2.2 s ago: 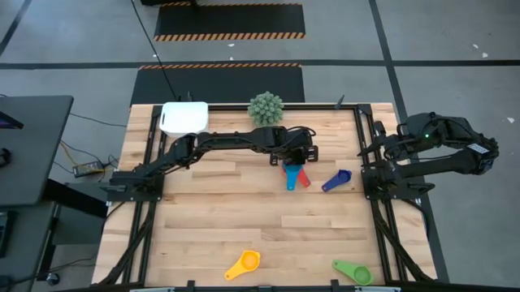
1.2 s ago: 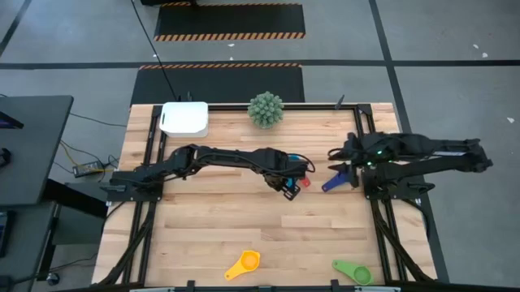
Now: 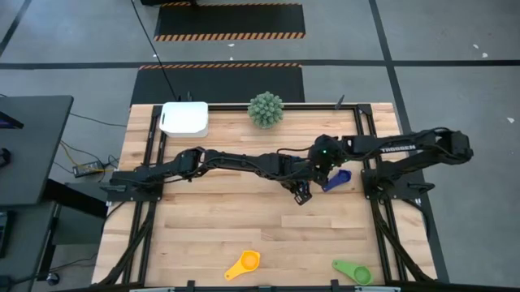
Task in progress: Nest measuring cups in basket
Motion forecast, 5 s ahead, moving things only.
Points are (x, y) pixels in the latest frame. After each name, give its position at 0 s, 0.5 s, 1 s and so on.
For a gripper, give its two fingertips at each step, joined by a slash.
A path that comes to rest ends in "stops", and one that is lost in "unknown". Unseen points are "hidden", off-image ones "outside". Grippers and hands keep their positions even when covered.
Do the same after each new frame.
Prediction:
light blue measuring cup: (294, 170) (294, 170) (287, 170) (278, 171) stops
robot's left gripper: (300, 185)/(300, 185) (283, 182)/(283, 182) (270, 172)/(270, 172) (269, 170)/(269, 170) (253, 192)/(253, 192) (247, 222)/(247, 222) (245, 231)/(247, 233) (249, 242)/(254, 249) (247, 253)/(250, 261) (249, 249)/(250, 257) (250, 249)/(251, 257)
robot's right gripper: (309, 173)/(310, 166) (305, 166)/(307, 160) (294, 171)/(295, 164) (289, 175)/(289, 169) (303, 169)/(302, 163) (319, 177)/(317, 171) (324, 185)/(320, 178) stops

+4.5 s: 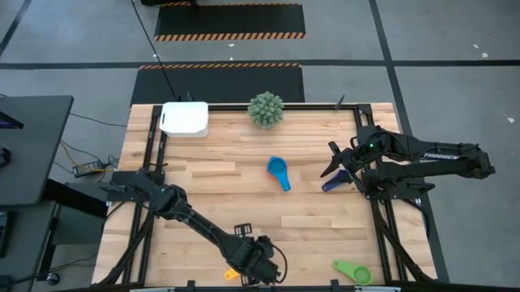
yellow measuring cup: (245, 264) (245, 264) (247, 264) (263, 233) (283, 195) (281, 174) stops
robot's left gripper: (249, 249)/(250, 257) (250, 249)/(251, 257) (251, 252)/(251, 253) (264, 221)/(264, 221) (274, 186)/(275, 186) (272, 161)/(273, 161) (272, 161)/(273, 161) (270, 164)/(274, 165) (270, 163)/(274, 164) (270, 182)/(273, 185) (275, 186)/(278, 189)
robot's right gripper: (325, 184)/(321, 177) (325, 183)/(321, 176) (322, 175)/(319, 168) (326, 171)/(324, 163) (332, 163)/(331, 155) (332, 159)/(332, 152) (332, 159)/(332, 152) (332, 159)/(332, 151) (332, 159)/(332, 152) (320, 166)/(322, 161) (308, 176)/(309, 171)

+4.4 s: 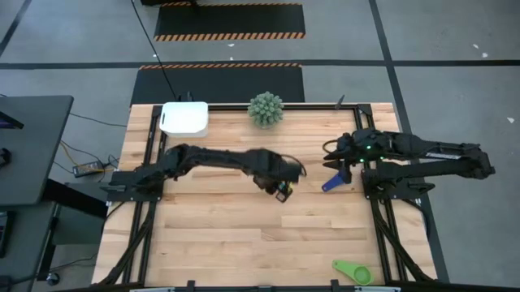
robot's left gripper: (267, 184)/(270, 186) (274, 185)/(277, 188) (279, 187)/(281, 190) (282, 184)/(284, 187) (283, 184)/(285, 187) (273, 183)/(275, 187) (262, 177)/(264, 181) (256, 179)/(258, 183) (252, 182)/(254, 186) stops
robot's right gripper: (323, 165)/(324, 159) (310, 173)/(311, 168) (305, 182)/(306, 177) (299, 181)/(299, 175) (295, 183)/(295, 177) (300, 183)/(299, 178) (336, 189)/(334, 183) (371, 215)/(368, 210) (373, 237)/(368, 230) (366, 257)/(358, 248) (365, 276)/(358, 266)

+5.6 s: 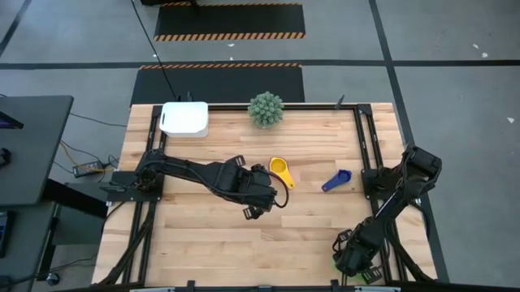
green measuring cup: (353, 271) (344, 251) (319, 227) (310, 215) (301, 203) (296, 201) (293, 205) (291, 208) stops
robot's left gripper: (251, 183)/(253, 187) (250, 181)/(251, 186) (244, 178)/(247, 182) (243, 177)/(245, 182) (244, 173)/(246, 178) (244, 173)/(246, 177) (244, 172)/(246, 177) (244, 172)/(246, 177) (244, 174)/(246, 178) (243, 191)/(244, 196) (275, 207)/(275, 211)
robot's right gripper: (360, 269)/(357, 263) (343, 246)/(342, 245) (323, 229)/(324, 228) (317, 223)/(317, 223) (301, 207)/(302, 208) (296, 204)/(299, 205) (295, 212)/(299, 213) (292, 214)/(296, 213) (293, 215)/(297, 214) (318, 211)/(319, 206) (348, 202)/(347, 197)

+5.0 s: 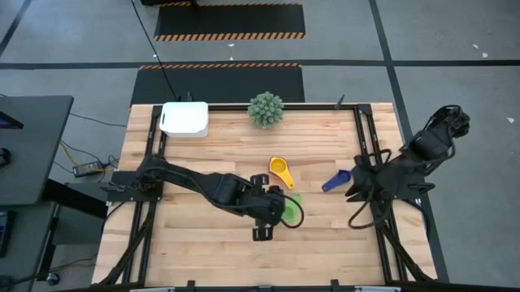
green measuring cup: (289, 208) (289, 208) (289, 208) (289, 208) (289, 209) (289, 210) (288, 200) (288, 181) (290, 169) (291, 165) (288, 162)
robot's left gripper: (275, 207)/(275, 211) (279, 216)/(280, 220) (288, 215)/(288, 222) (291, 217)/(291, 224) (288, 218)/(288, 225) (280, 220)/(280, 220) (274, 207)/(274, 208) (269, 183)/(268, 183) (279, 167)/(278, 167) stops
robot's right gripper: (348, 202)/(347, 197) (358, 200)/(355, 195) (359, 200)/(356, 195) (359, 200)/(356, 195) (359, 200)/(356, 195) (358, 200)/(356, 195) (357, 199)/(355, 193) (353, 194)/(351, 189) stops

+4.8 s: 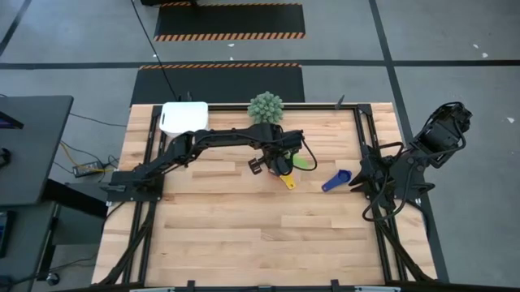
robot's left gripper: (277, 165)/(276, 165) (277, 169)/(275, 170) (277, 168)/(275, 170) (276, 168)/(275, 169) (277, 168)/(275, 173) (269, 188)/(269, 190) (267, 203)/(267, 203) (257, 215)/(257, 216) (255, 222)/(255, 222) (257, 217)/(257, 217) (266, 208)/(266, 208)
robot's right gripper: (352, 191)/(350, 186) (352, 191)/(350, 186) (352, 191)/(350, 186) (353, 193)/(351, 187) (353, 193)/(351, 187) (349, 175)/(349, 171) (348, 164)/(348, 164) (343, 167)/(343, 167) (350, 182)/(349, 180) (335, 173)/(335, 166) (308, 158)/(309, 152)

